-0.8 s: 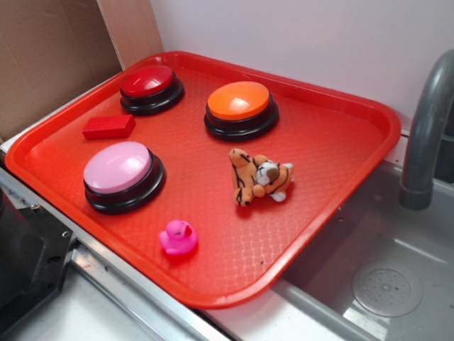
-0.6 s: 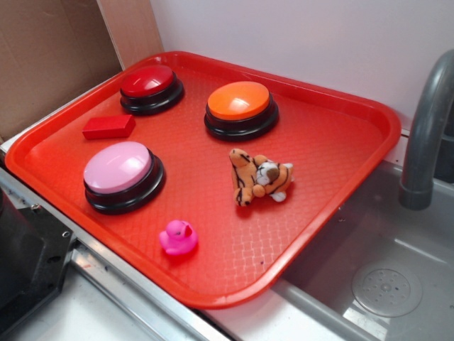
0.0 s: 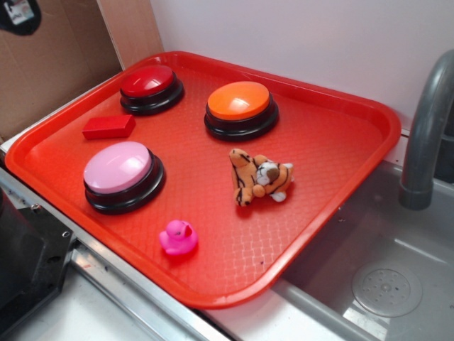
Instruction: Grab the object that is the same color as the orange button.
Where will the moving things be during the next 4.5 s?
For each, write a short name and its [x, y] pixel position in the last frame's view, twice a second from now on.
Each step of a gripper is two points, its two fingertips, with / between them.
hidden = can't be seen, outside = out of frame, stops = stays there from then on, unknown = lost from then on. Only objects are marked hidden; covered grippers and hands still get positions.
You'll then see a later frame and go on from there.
orange plush tiger: [260, 178] [260, 178] [260, 178] [260, 178] [260, 178] [260, 178] [260, 178] [260, 178] [258, 178] [244, 119]
robot's right gripper: outside/[32, 33] outside/[83, 9] outside [222, 1]/[238, 28] [240, 60]/[248, 94] [255, 92]/[259, 128] [262, 128]/[263, 165] [240, 151]/[240, 188] [246, 182]/[247, 214] [237, 148]/[241, 168]

